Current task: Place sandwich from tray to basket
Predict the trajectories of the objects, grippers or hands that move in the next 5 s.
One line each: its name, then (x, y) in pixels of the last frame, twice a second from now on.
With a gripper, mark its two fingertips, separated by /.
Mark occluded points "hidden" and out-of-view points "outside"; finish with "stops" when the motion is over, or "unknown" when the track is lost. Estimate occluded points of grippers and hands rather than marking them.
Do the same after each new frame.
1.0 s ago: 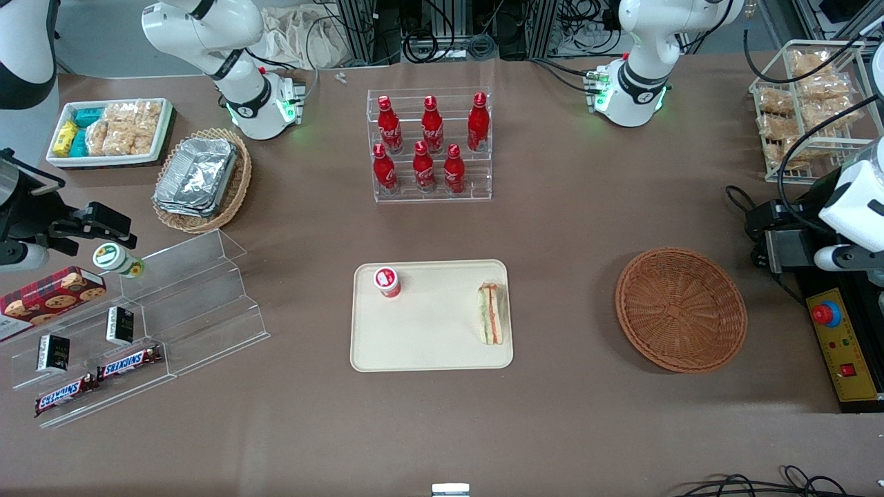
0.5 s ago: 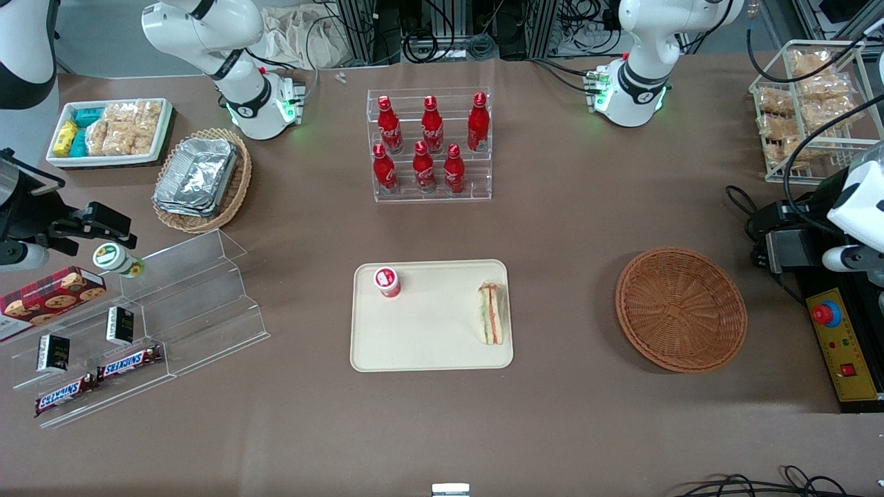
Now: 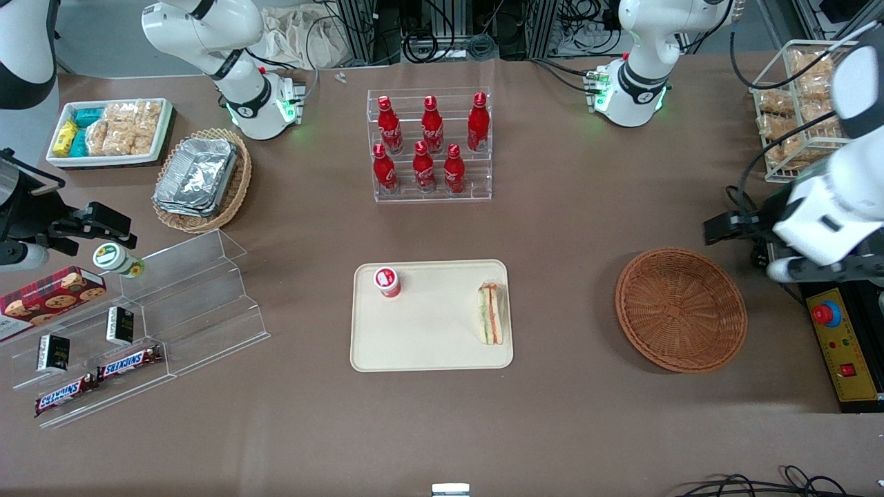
wrapped triangular sandwich: (490, 313) (490, 313) (490, 313) (490, 313) (490, 313) (490, 313) (490, 313) hidden (591, 298) (664, 298) (674, 311)
gripper: (704, 243)/(758, 240) (600, 262)/(651, 260) (557, 269)/(606, 270) (503, 296)/(546, 295) (471, 307)/(509, 303) (464, 308)/(500, 303) (478, 311)/(502, 308) (507, 300)/(515, 299) (597, 304)/(605, 301) (675, 307)/(680, 300) (681, 320)/(684, 313)

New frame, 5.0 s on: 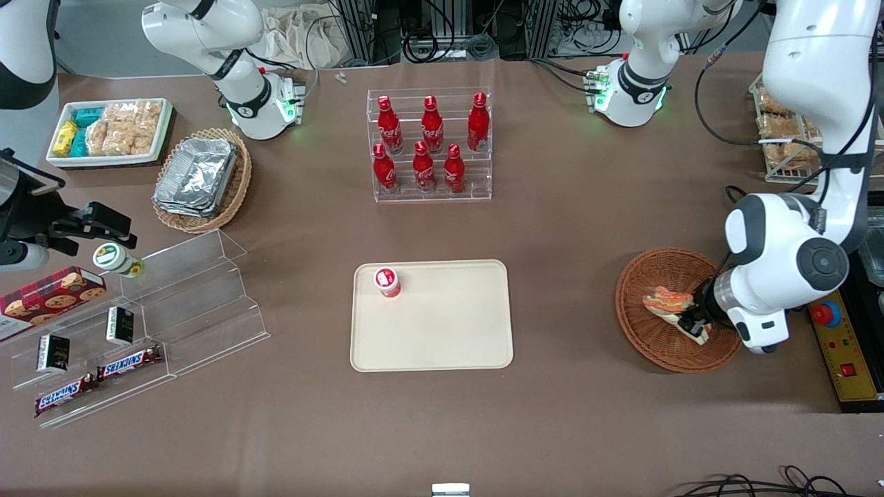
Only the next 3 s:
gripper: (682, 319)/(684, 313) (682, 322)/(686, 312) (694, 329)/(707, 303) (722, 317)/(752, 288) (759, 289)/(811, 281) (769, 276)/(826, 272) (765, 272)/(823, 268)

